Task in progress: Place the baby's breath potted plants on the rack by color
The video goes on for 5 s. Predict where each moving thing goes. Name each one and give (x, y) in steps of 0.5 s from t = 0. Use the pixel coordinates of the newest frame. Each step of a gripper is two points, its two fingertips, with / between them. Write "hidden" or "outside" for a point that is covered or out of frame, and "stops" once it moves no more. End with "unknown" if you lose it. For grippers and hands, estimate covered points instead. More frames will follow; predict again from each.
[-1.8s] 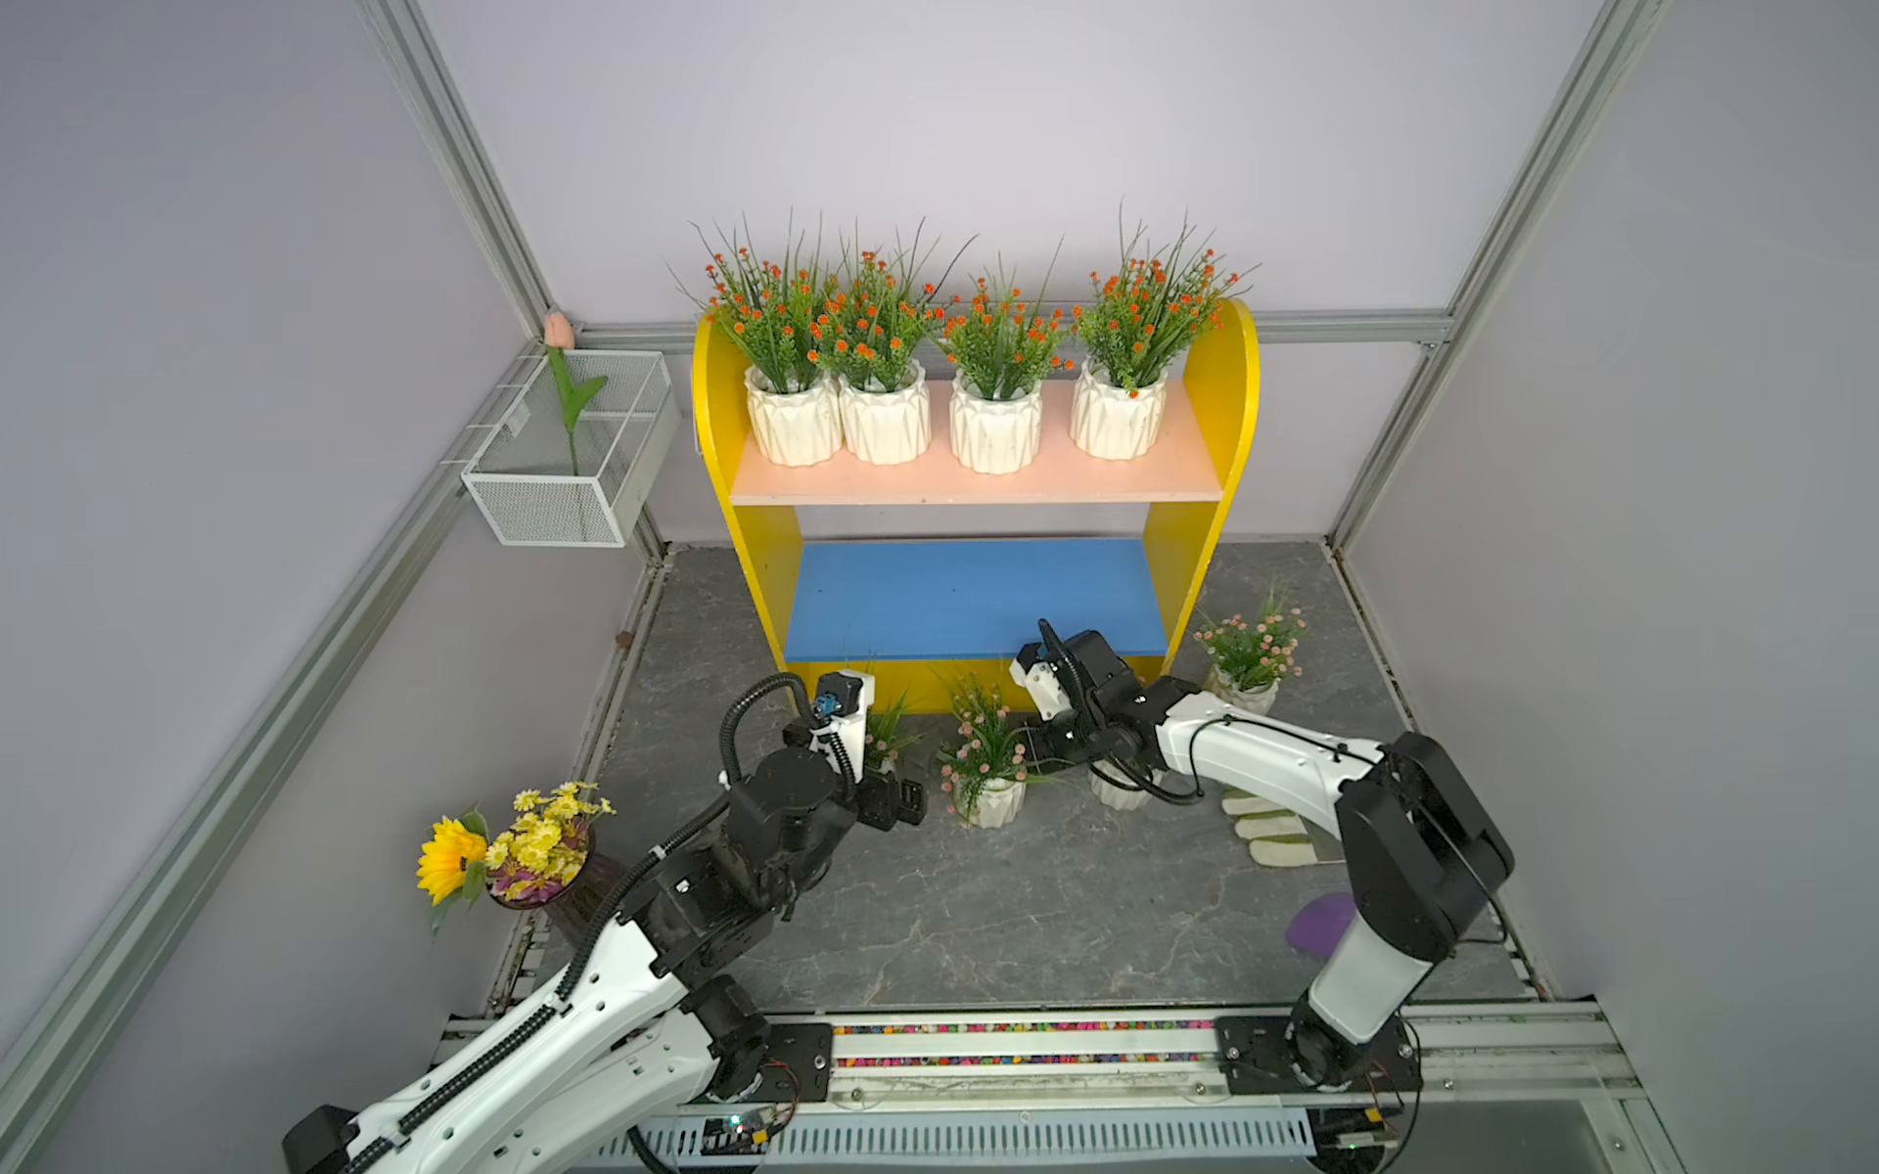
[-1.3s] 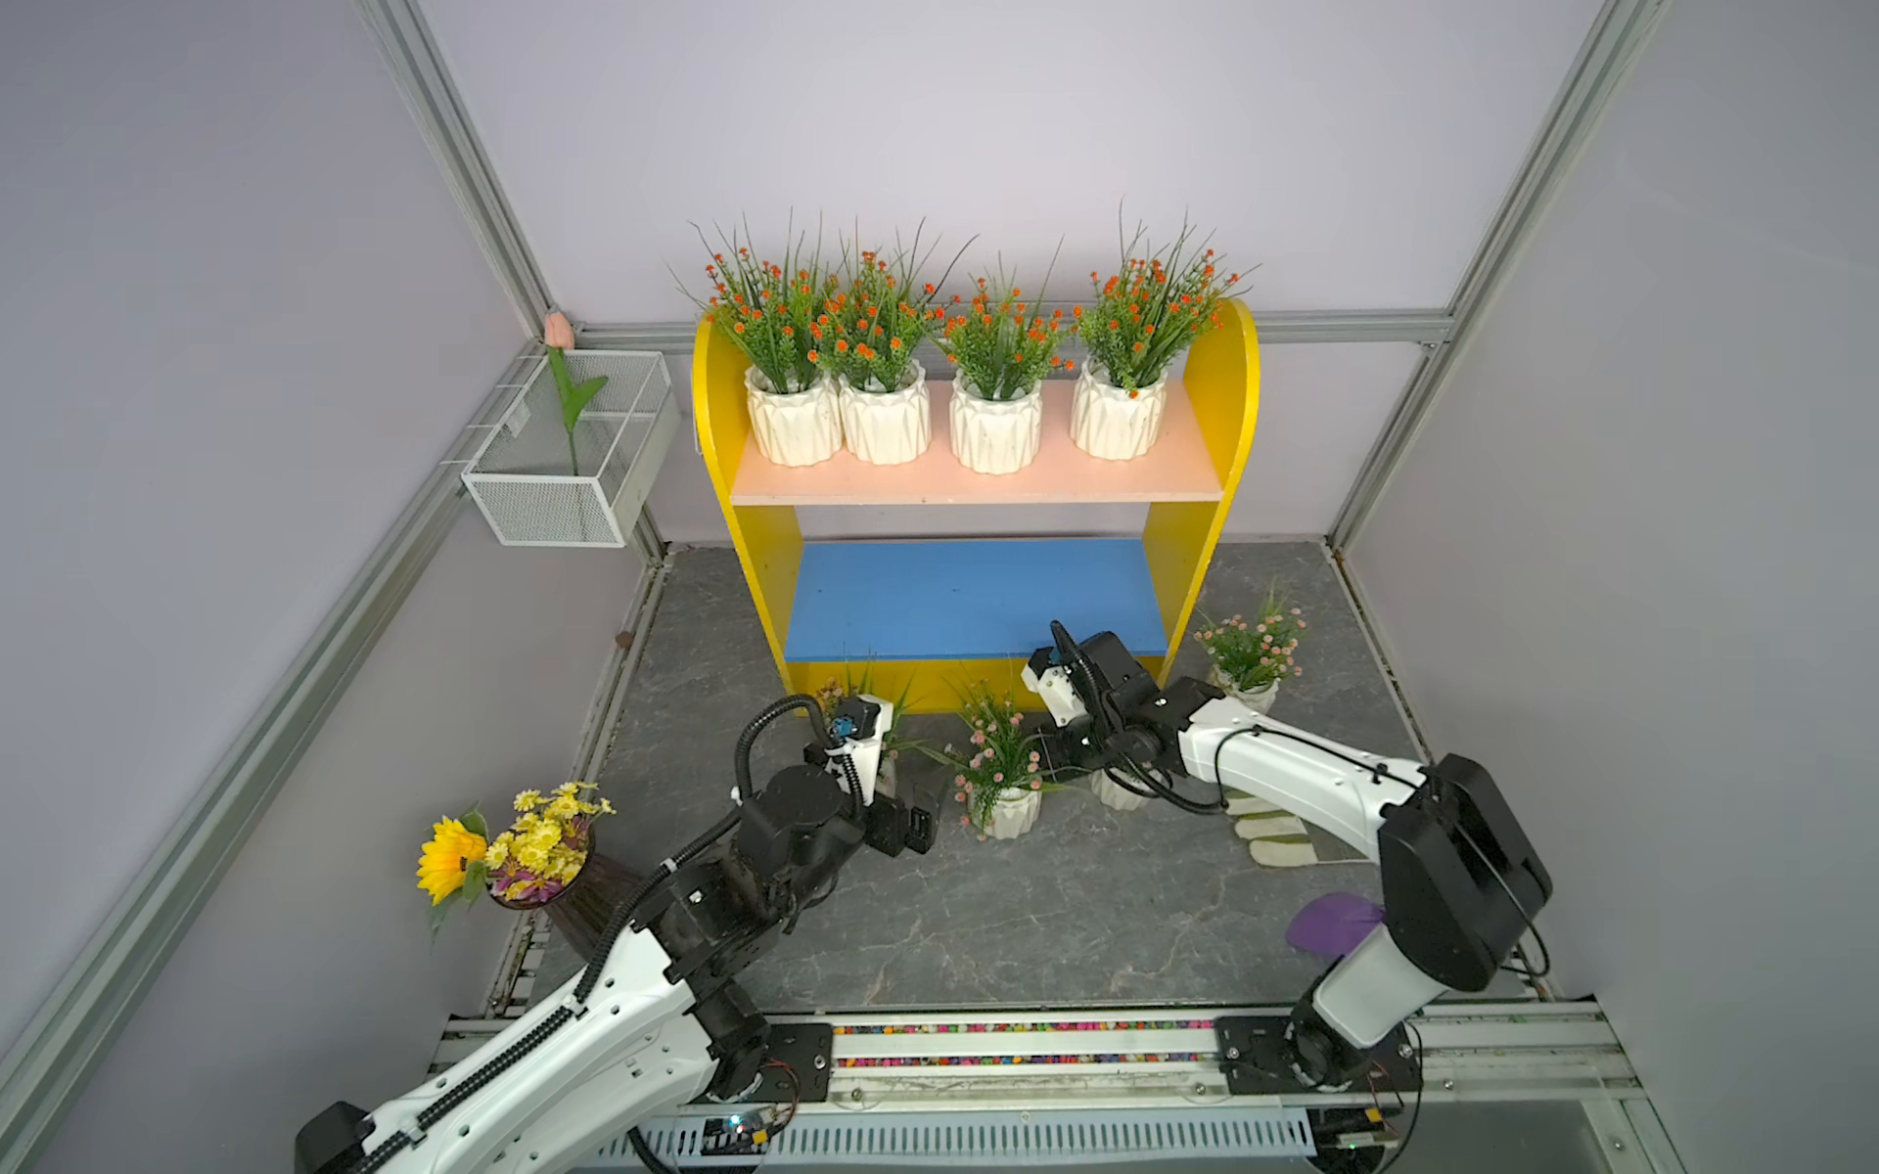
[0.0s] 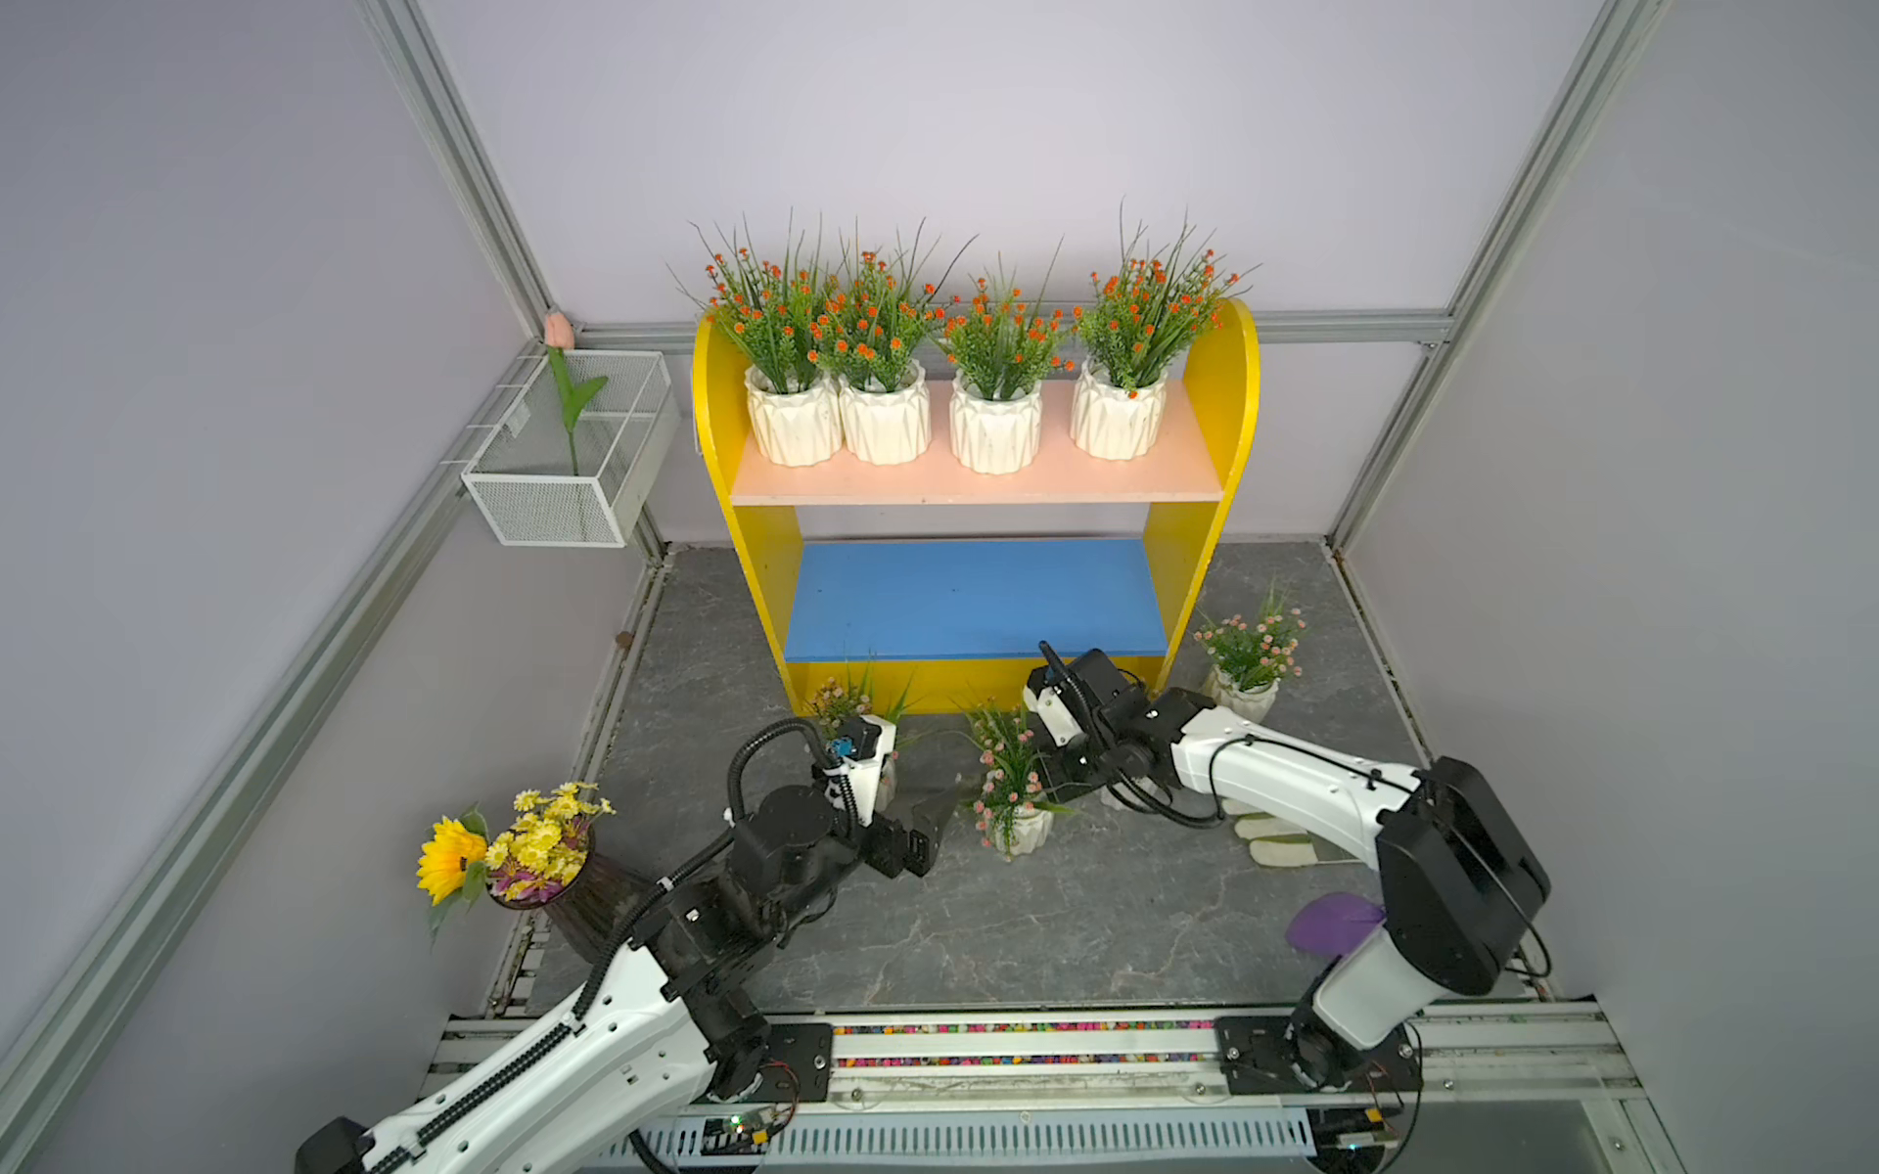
pink baby's breath in white pot: (1013, 792) (1023, 753) (1029, 741) (1032, 749) (1034, 759) (1035, 771) (1036, 784) (1034, 790) (1032, 797) (1025, 789) (998, 687)
robot's left gripper: (885, 757)/(955, 791) (903, 764)/(970, 803) (953, 767)/(1015, 812) (989, 752)/(1050, 798) (1001, 759)/(1060, 806) (996, 760)/(1054, 810) (1010, 763)/(1065, 814) (1025, 767)/(1073, 814) (1018, 759)/(1068, 808) (1004, 757)/(1058, 803) (966, 662)/(1033, 696)
robot's right gripper: (1038, 778)/(1043, 776) (1058, 720)/(1063, 718) (1049, 730)/(1054, 728) (1048, 733)/(1053, 731) (1051, 744)/(1056, 742) (1043, 759)/(1048, 757) (1047, 763)/(1052, 761) (1040, 776)/(1045, 774) (1036, 770)/(1044, 767) (1086, 708)/(1099, 704) (1127, 743)/(1143, 740)

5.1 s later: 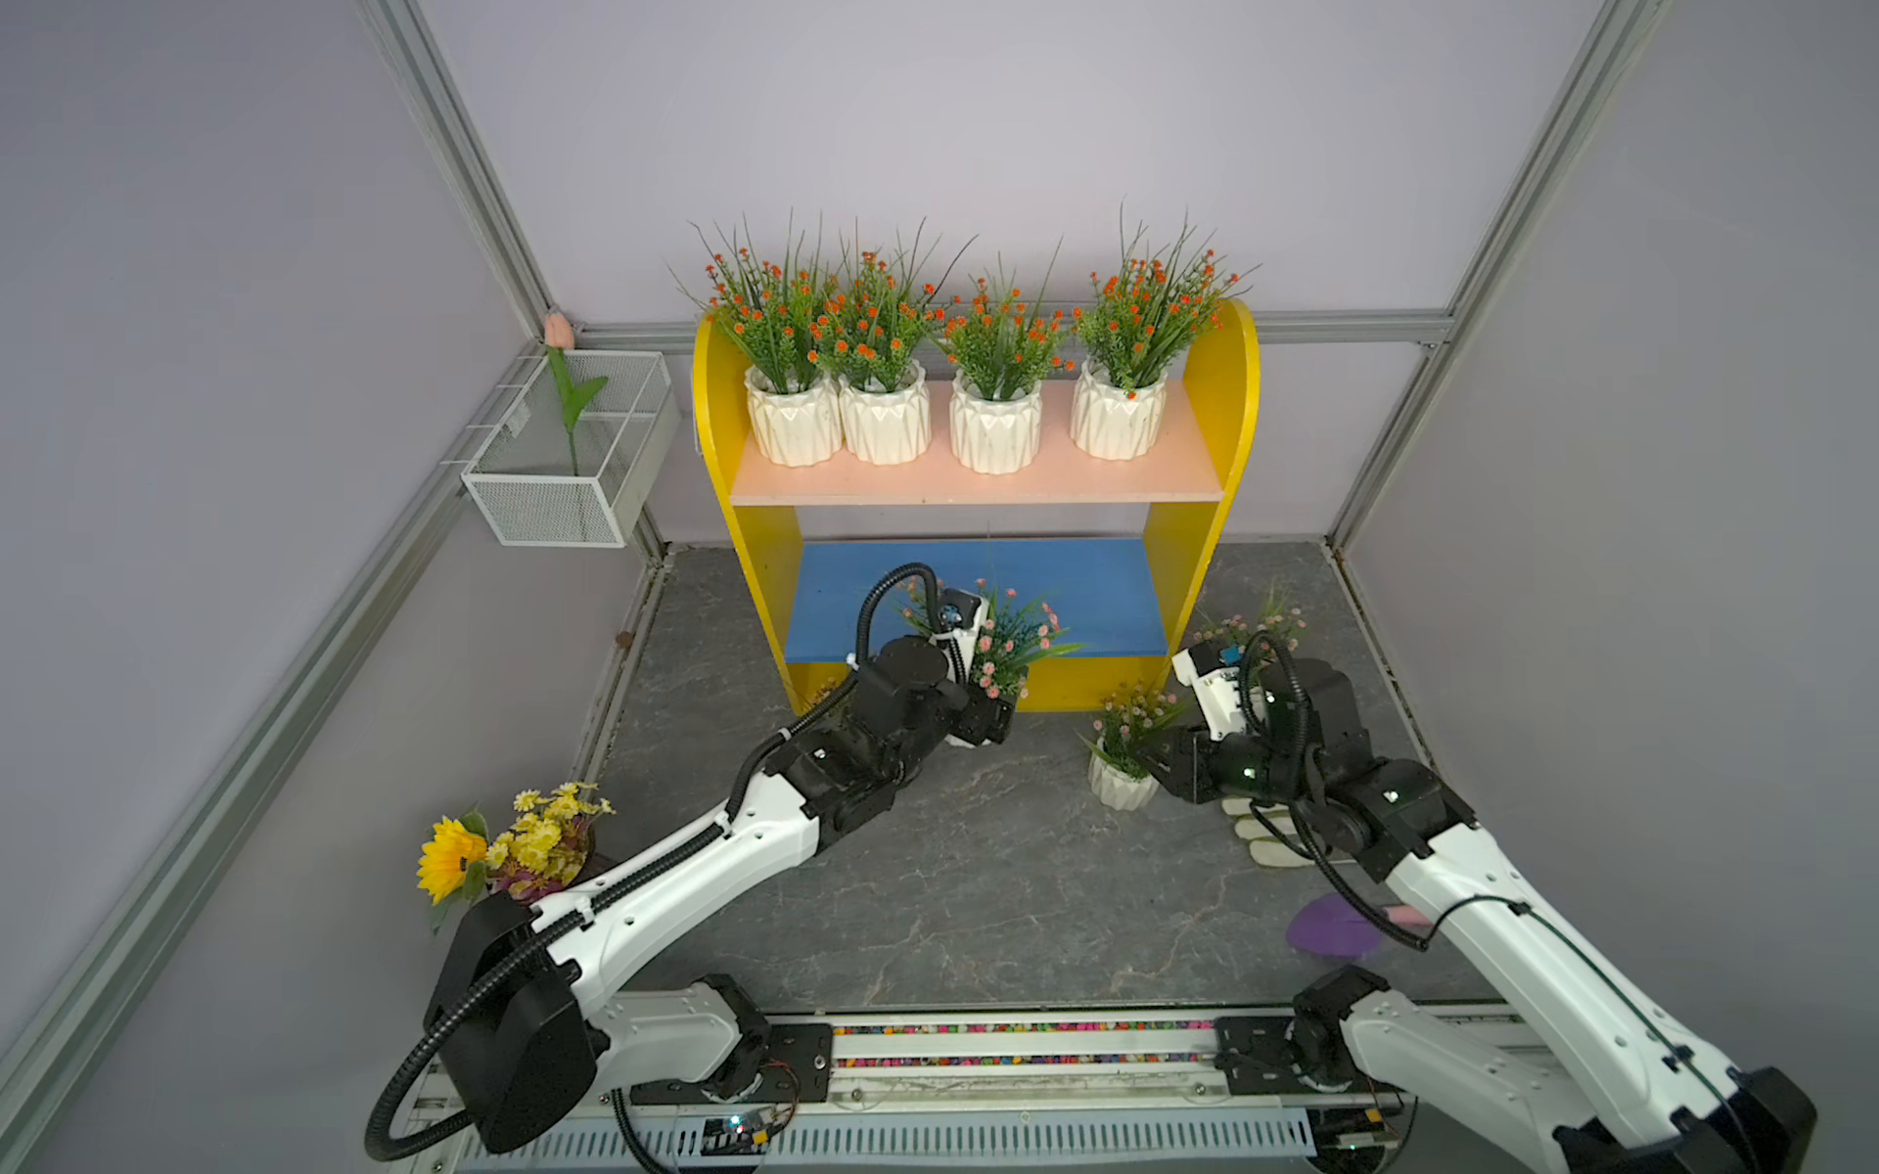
pink baby's breath in white pot: (992, 666) (943, 605) (901, 575) (868, 573) (838, 570) (826, 569) stops
robot's left gripper: (951, 642)/(1020, 671) (902, 588)/(972, 601) (860, 557)/(928, 561) (830, 552)/(898, 545) (809, 555)/(874, 537) (802, 562)/(864, 539) (794, 566)/(860, 536) (790, 574)/(858, 544) (796, 584)/(865, 556) (801, 614)/(871, 590) (815, 617)/(889, 597)

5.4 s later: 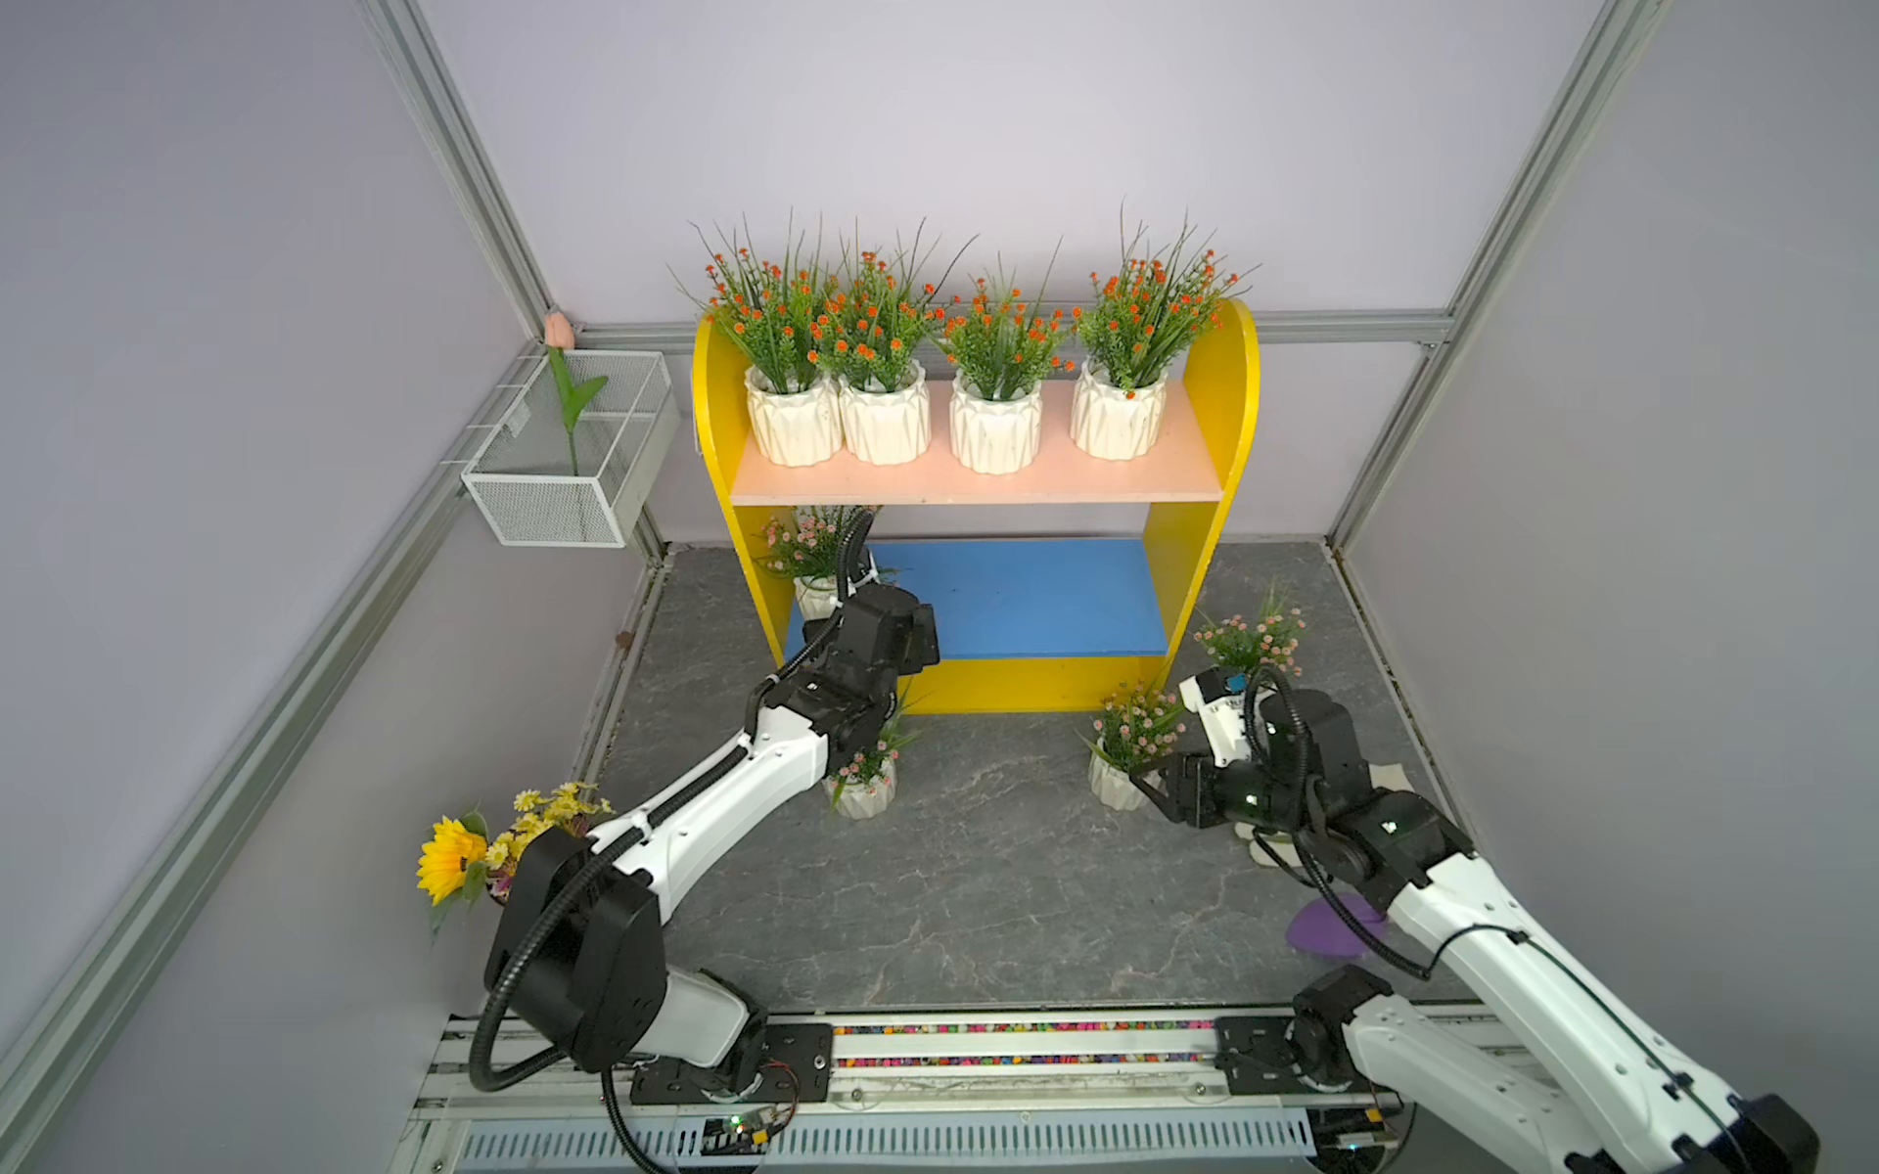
pink baby's breath in white pot: (860, 763) (860, 763) (860, 763) (860, 763) (857, 761) (855, 760) (857, 760) (889, 756) (918, 761) (935, 768) (969, 760)
robot's left gripper: (837, 623)/(915, 612) (851, 634)/(932, 638) (818, 665)/(902, 668) (791, 669)/(878, 669) (780, 681)/(868, 680) (762, 688)/(852, 686) (761, 691)/(850, 690) (763, 690)/(853, 689) (775, 690)/(863, 691) (795, 689)/(880, 693) (824, 717)/(902, 724)
robot's right gripper: (1131, 773)/(1159, 769) (1071, 782)/(1097, 772) (949, 783)/(971, 771) (891, 762)/(911, 752) (870, 756)/(886, 748) (867, 749)/(882, 742) (872, 740)/(881, 736) (913, 738)/(920, 735) (959, 751)/(965, 747) (960, 755)/(969, 751) (988, 751)/(994, 748)

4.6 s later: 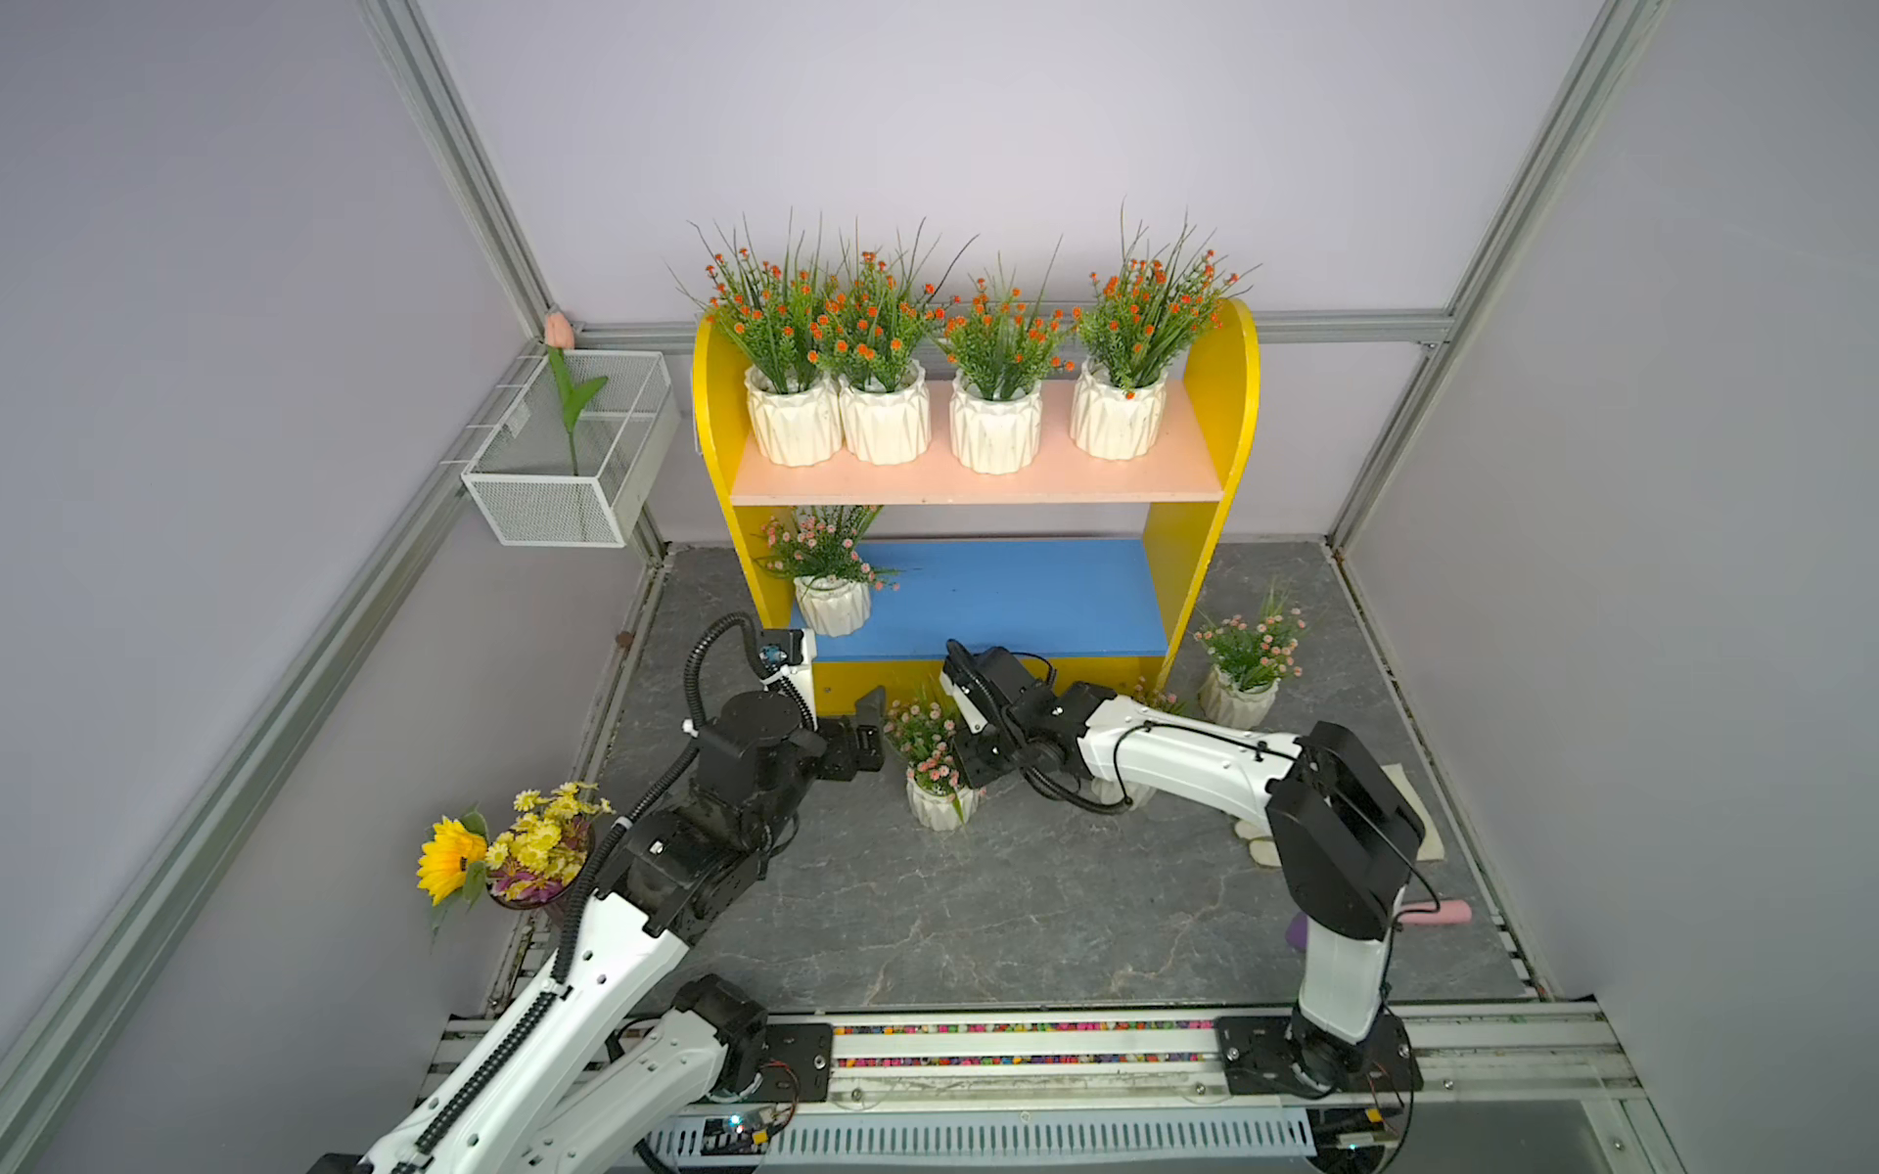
pink baby's breath in white pot: (936, 769) (981, 757) (989, 740) (978, 734) (982, 734) (983, 734) (981, 736) (980, 740) (978, 742) (973, 736) (976, 669)
robot's left gripper: (795, 690)/(880, 693) (837, 730)/(913, 739) (881, 750)/(949, 772) (928, 762)/(994, 801) (940, 751)/(1008, 790) (945, 738)/(1015, 775) (945, 731)/(1016, 768) (952, 731)/(1018, 765) (952, 731)/(1019, 765) (930, 740)/(998, 771) (931, 657)/(1007, 675)
robot's right gripper: (961, 755)/(968, 751) (1004, 744)/(1010, 741) (1014, 730)/(1019, 728) (1001, 725)/(1006, 723) (1001, 726)/(1006, 724) (999, 733)/(1004, 731) (997, 731)/(1002, 729) (993, 742)/(998, 741) (998, 733)/(1007, 730) (1057, 707)/(1070, 705) (1101, 755)/(1119, 753)

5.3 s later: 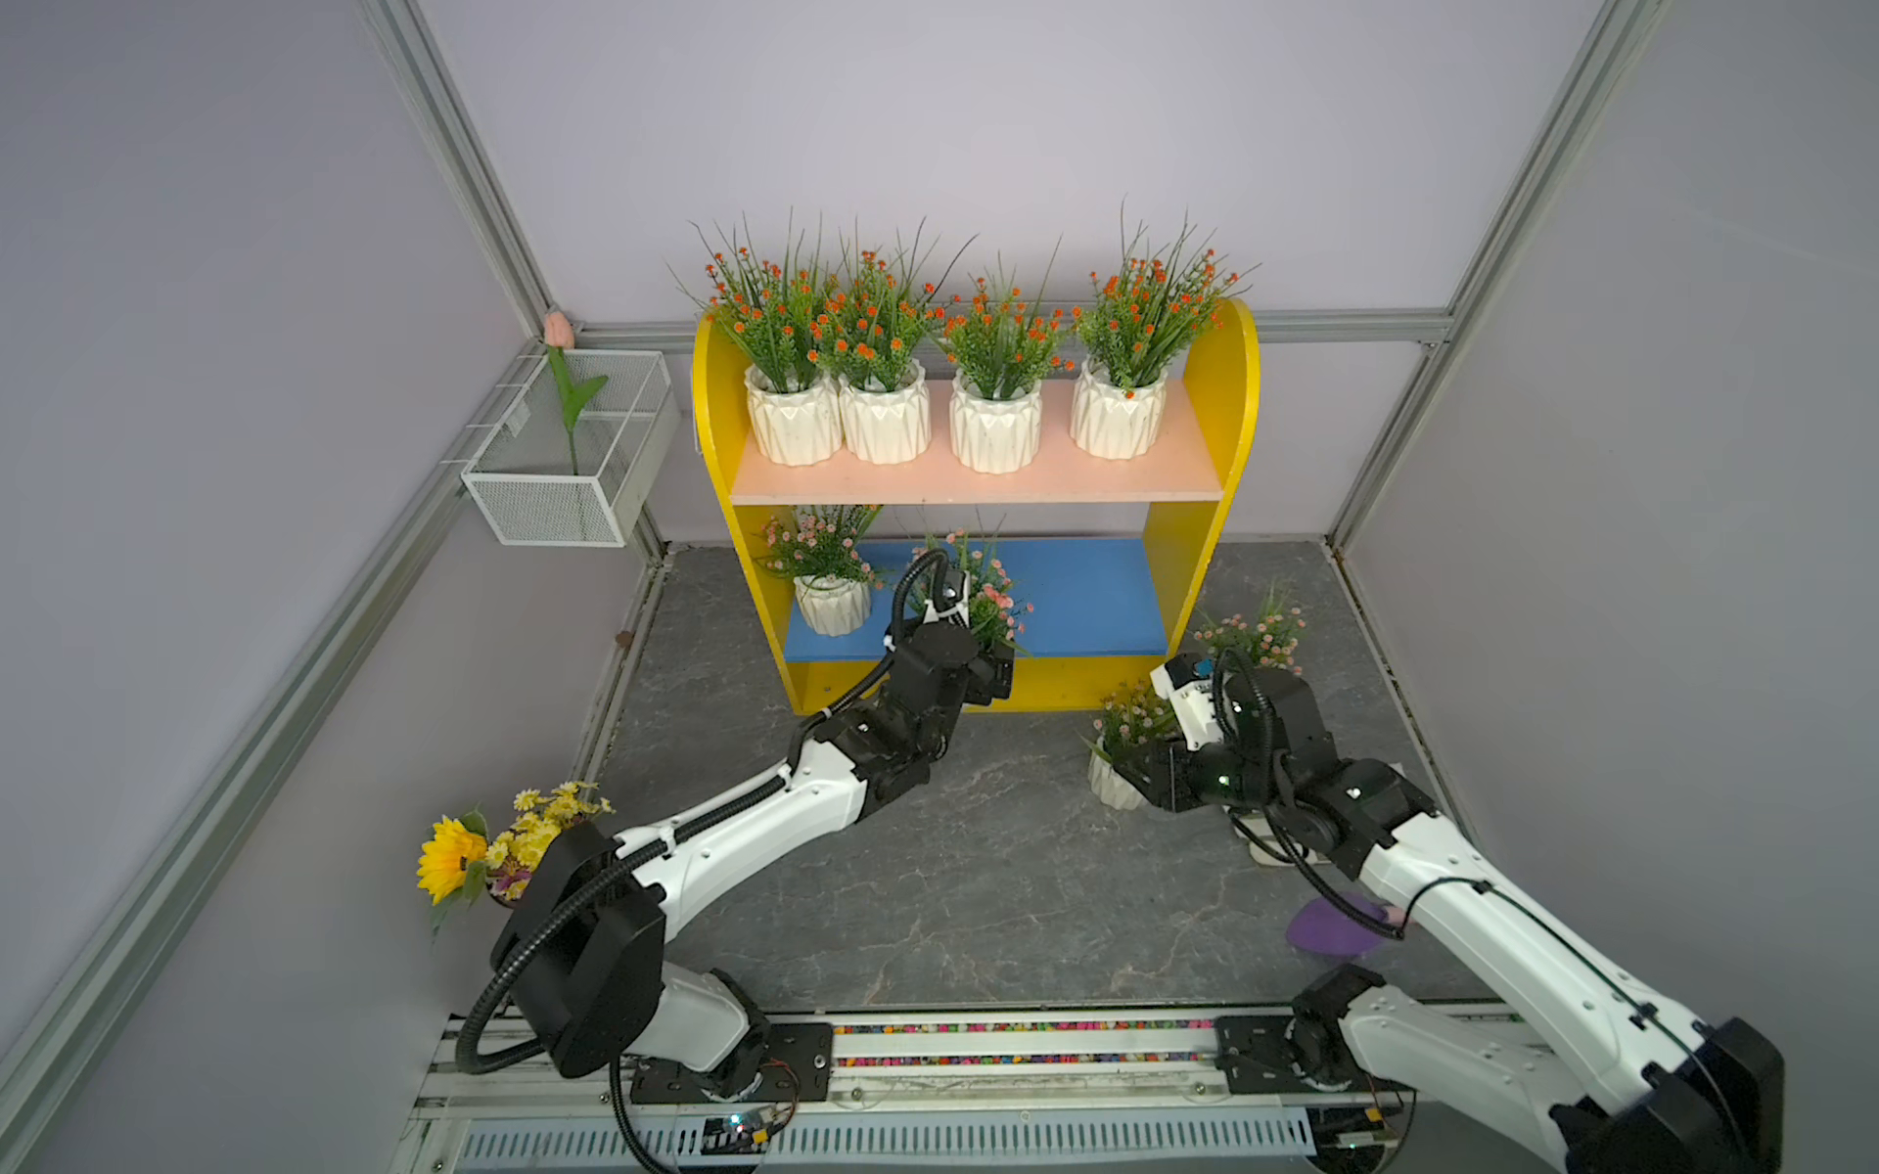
pink baby's breath in white pot: (972, 616) (955, 585) (934, 573) stops
robot's left gripper: (927, 621)/(1002, 632) (923, 580)/(995, 582) (898, 572)/(966, 565) (898, 566)/(968, 555) (891, 564)/(963, 549) (890, 574)/(964, 563) (896, 603)/(972, 604) (896, 646)/(972, 657) (926, 684)/(997, 705) (940, 692)/(1009, 716) (956, 693)/(1022, 722)
robot's right gripper: (1114, 764)/(1132, 760) (1124, 785)/(1142, 782) (1128, 790)/(1147, 787) (1128, 793)/(1147, 790) (1127, 792)/(1149, 789) (1126, 792)/(1152, 788) (1132, 779)/(1164, 777) (1166, 764)/(1197, 767) (1169, 773)/(1191, 777) (1163, 761)/(1181, 765) (1155, 750)/(1169, 753)

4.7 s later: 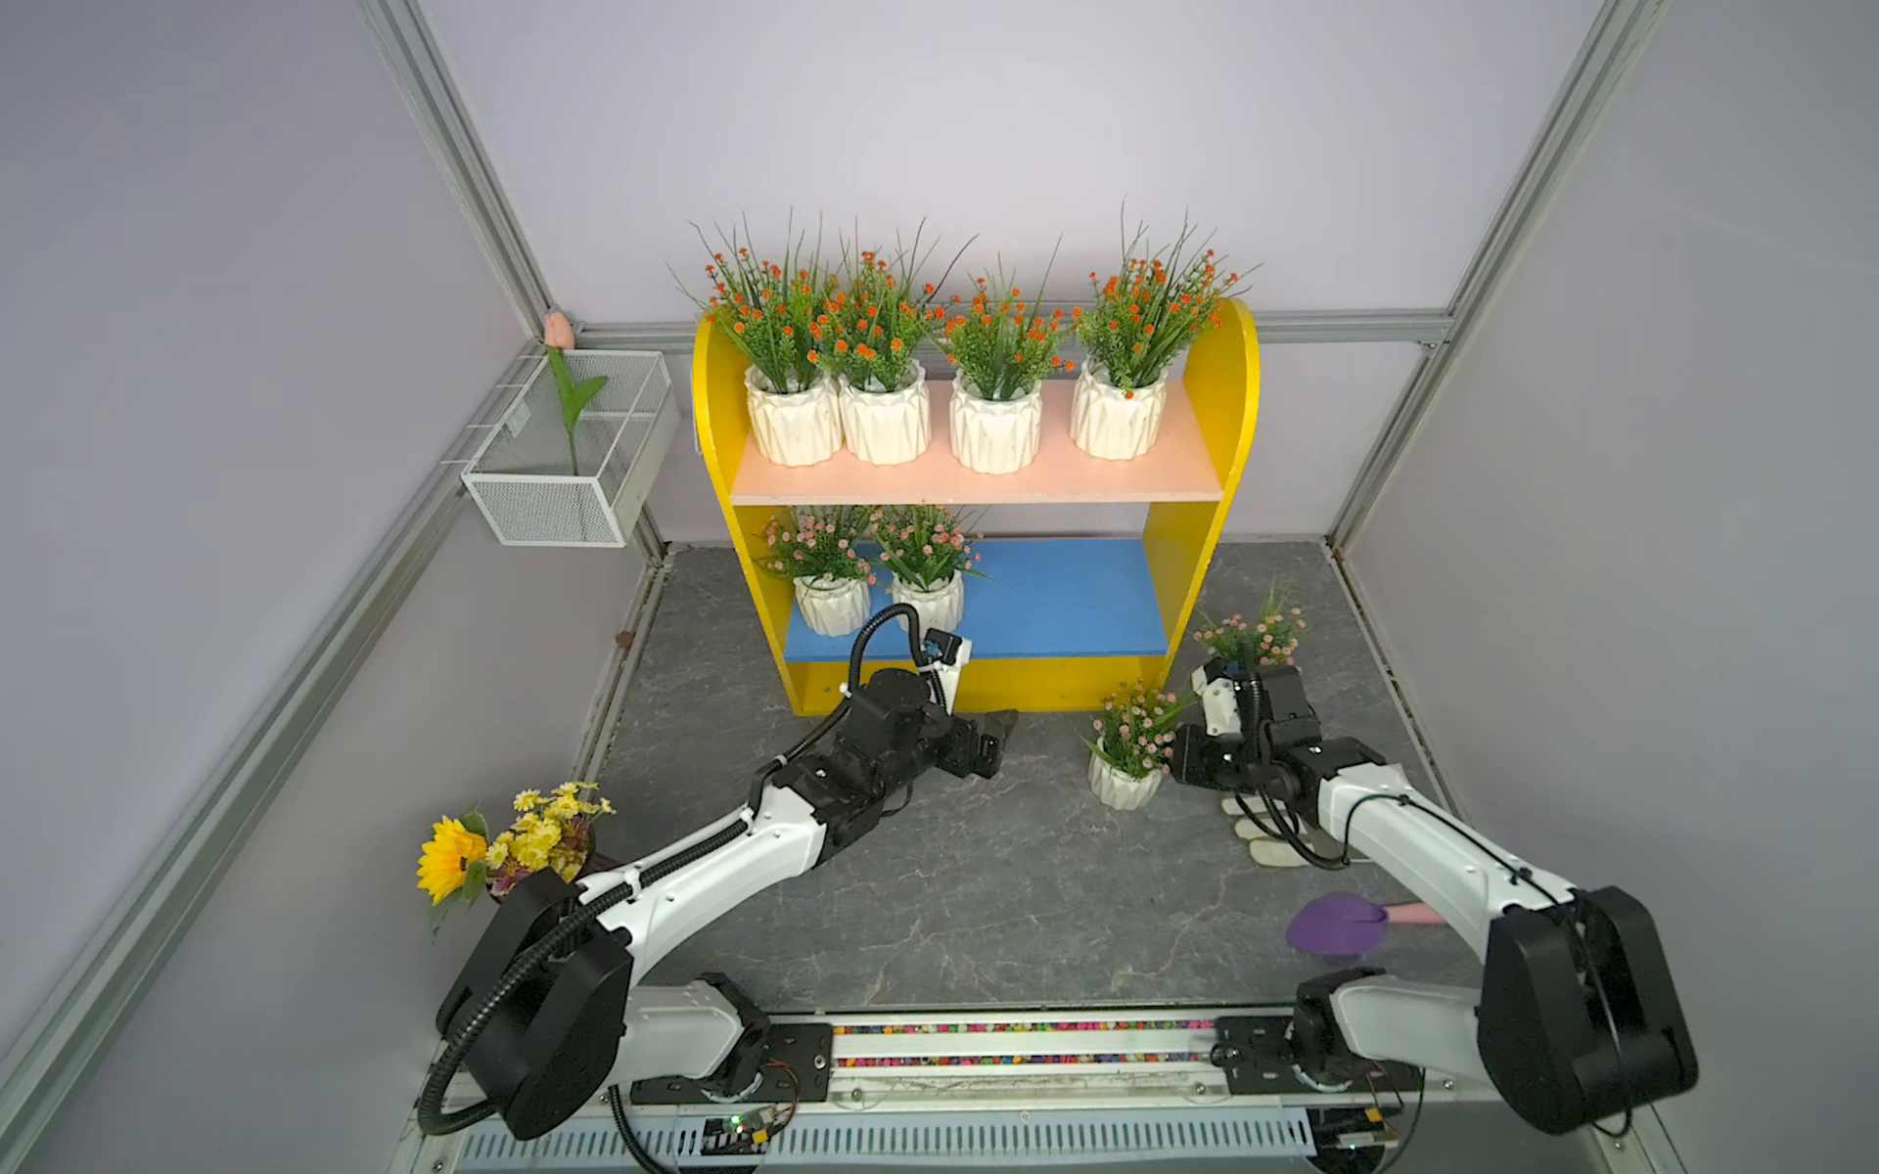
pink baby's breath in white pot: (1127, 754) (1127, 754) (1124, 754) (1113, 754) (1094, 752) (1082, 755) (1073, 758) (1067, 759) (1063, 758) (1068, 759) (1077, 751)
robot's left gripper: (946, 692)/(1014, 717) (969, 698)/(1033, 729) (990, 735)/(1046, 774) (1015, 749)/(1068, 795) (1048, 766)/(1102, 820) (1041, 743)/(1103, 793) (1038, 740)/(1102, 791) (1037, 736)/(1100, 783) (1032, 733)/(1097, 777) (1031, 737)/(1095, 781) (1042, 704)/(1109, 745)
robot's right gripper: (1158, 753)/(1175, 756) (1151, 748)/(1164, 751) (1150, 747)/(1156, 749) (1135, 746)/(1140, 746) (1115, 741)/(1121, 741) (1100, 747)/(1105, 747) (1086, 754)/(1091, 754) (1080, 755)/(1084, 756) (1076, 749)/(1082, 750) (1112, 719)/(1120, 720) (1164, 738)/(1174, 740)

